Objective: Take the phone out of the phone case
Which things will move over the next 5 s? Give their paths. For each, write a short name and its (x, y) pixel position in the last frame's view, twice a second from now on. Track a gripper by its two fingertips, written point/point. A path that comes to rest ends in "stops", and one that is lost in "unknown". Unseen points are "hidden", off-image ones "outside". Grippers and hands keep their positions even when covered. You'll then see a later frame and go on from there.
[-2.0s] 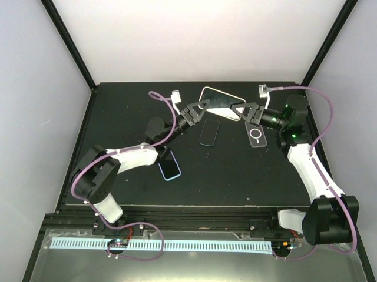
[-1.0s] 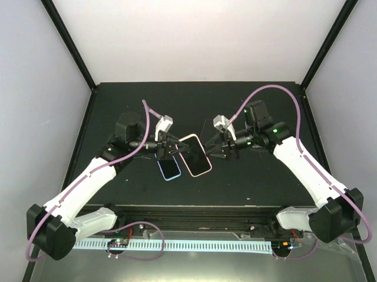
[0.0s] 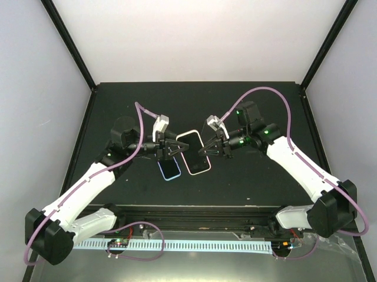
pale pink phone case: (193, 152) (193, 151) (195, 154) (195, 155) (195, 156) (195, 155) (194, 149) (193, 141) (200, 135) (212, 132) (231, 139)
black phone: (193, 152) (193, 151) (195, 154) (195, 155) (195, 156) (195, 155) (194, 149) (193, 141) (200, 135) (212, 132) (230, 139)
left gripper: (188, 146)/(187, 148) (190, 144)/(188, 147) (192, 146)/(190, 148) (193, 147)/(190, 149) (193, 147)/(191, 149) (193, 145)/(191, 147) (192, 140)/(190, 142) (191, 133)/(189, 136) (194, 123)/(192, 126) (201, 117)/(199, 121) (213, 138)/(207, 148)
right gripper: (199, 152)/(201, 151) (200, 153)/(202, 149) (205, 162)/(207, 152) (209, 172)/(210, 161) (210, 174)/(211, 166) (209, 172)/(210, 166) (208, 163)/(210, 157) (207, 148)/(209, 144) (212, 138)/(213, 139) (222, 135)/(222, 141) (236, 142)/(237, 146)

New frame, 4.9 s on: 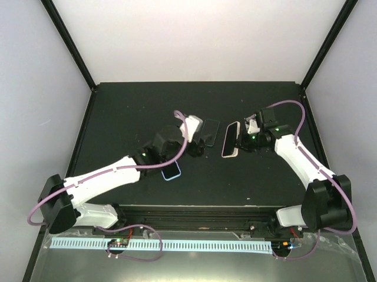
pale pink phone case: (231, 139) (233, 140) (232, 140) (232, 139) (231, 138) (232, 136) (237, 131) (242, 126) (247, 121) (250, 117) (249, 116)
black phone: (230, 139) (232, 140) (232, 140) (230, 139) (229, 139) (226, 136) (216, 129) (206, 122) (194, 128) (185, 134) (189, 132)
left gripper: (211, 136)/(204, 147) (227, 149)/(227, 154) (232, 147)/(234, 151) (231, 145)/(233, 149) (228, 144)/(232, 146) (224, 141)/(228, 143) (213, 134)/(216, 136) (202, 128)/(205, 129) (191, 133)/(194, 135) (184, 138)/(186, 141) (188, 137)/(189, 140)
right gripper: (236, 142)/(237, 146) (237, 142)/(237, 146) (238, 141)/(238, 145) (238, 139)/(238, 144) (237, 137)/(238, 142) (237, 135)/(239, 140) (240, 133)/(241, 137) (243, 131)/(243, 135) (247, 127)/(249, 132) (251, 124)/(254, 129) (251, 124)/(253, 128)

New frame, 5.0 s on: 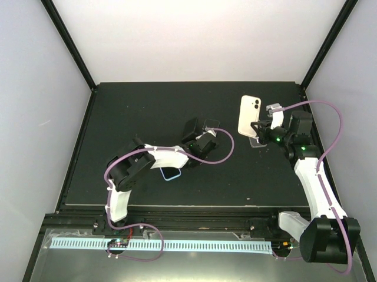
pale pink phone case: (249, 116) (249, 116) (250, 115) (253, 114) (258, 115) (253, 122) (250, 124) (252, 124) (250, 125) stops
left gripper: (188, 137)/(190, 140) (188, 138)/(190, 142) (186, 137)/(191, 142) (179, 128)/(190, 140) (188, 139)/(183, 153) (180, 142)/(175, 156) (175, 136)/(170, 153) stops
right gripper: (251, 124)/(253, 128) (251, 123)/(253, 127) (252, 123)/(254, 127) (255, 122)/(257, 126) (262, 121)/(264, 125) (256, 126)/(258, 128) (253, 126)/(255, 128) (254, 127)/(256, 128) (252, 128)/(254, 129) stops

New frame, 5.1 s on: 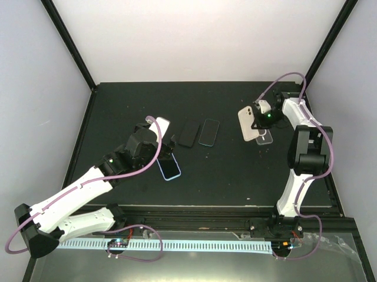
pale pink phone case: (249, 123) (244, 131) (242, 134) (242, 134) (242, 134) (242, 134) (242, 134) (242, 134) hidden hidden (242, 134)
phone in light blue case: (168, 164) (168, 164) (168, 164) (168, 164) (168, 164) (168, 164) (173, 165) (189, 176) (195, 180) stops
left gripper: (175, 136)/(170, 153) (174, 136)/(169, 153) (176, 138)/(171, 154) (177, 148)/(173, 162) (174, 160)/(173, 173) (174, 153)/(175, 166) (184, 148)/(183, 161) (200, 158)/(195, 172) (185, 155)/(181, 171) (159, 146)/(159, 163) (145, 140)/(148, 157)
right gripper: (251, 126)/(253, 127) (246, 131)/(250, 128) (248, 131)/(251, 131) (249, 134)/(253, 139) (243, 144)/(250, 148) (244, 143)/(250, 148) (244, 143)/(250, 148) (244, 145)/(250, 149) (227, 154)/(233, 159) (205, 165)/(212, 172) (198, 172)/(205, 182)

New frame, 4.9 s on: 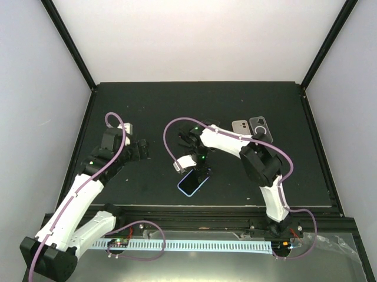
phone in light blue case: (195, 180) (197, 182) (197, 183) (208, 172) (217, 177) (217, 177) (217, 177) (217, 177) (217, 178) (217, 175) (216, 161)
left gripper: (145, 140)/(148, 157) (145, 141)/(148, 158) (145, 141)/(148, 158) (148, 141)/(150, 158) (164, 146)/(158, 159) (161, 146)/(155, 160) (159, 146)/(153, 161) (159, 146)/(153, 161) (159, 146)/(153, 161) (160, 146)/(154, 161) (164, 146)/(157, 160)
right gripper: (197, 171)/(204, 181) (199, 176)/(207, 186) (197, 177)/(206, 189) (212, 168)/(218, 176) (224, 158)/(234, 167) (226, 168)/(230, 179) (217, 169)/(221, 182) (215, 170)/(218, 186) (215, 170)/(219, 187) (214, 168)/(218, 184) (214, 156)/(214, 172)

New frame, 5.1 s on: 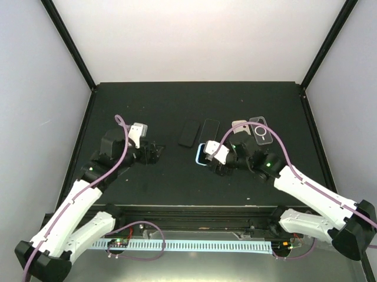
phone in light blue case: (216, 157) (216, 154) (216, 150) (216, 147) (208, 146) (197, 156) (199, 172) (199, 174) (198, 174) (198, 175) (197, 177)
left gripper: (165, 146)/(158, 160) (183, 142)/(176, 155) (199, 138)/(194, 148) (208, 136)/(204, 143) (201, 136)/(198, 141) (191, 149)/(188, 149) (193, 165)/(191, 158) (195, 170)/(192, 161) (196, 171)/(191, 165) (196, 171)/(191, 168) (195, 173)/(191, 170)
right gripper: (214, 153)/(213, 169) (215, 149)/(212, 164) (215, 146)/(211, 159) (216, 144)/(211, 155) (211, 155)/(212, 159) (208, 175)/(214, 170) (210, 181)/(213, 176) (208, 180)/(212, 176) (208, 181)/(211, 173) (210, 186)/(212, 171) (214, 191)/(214, 177)

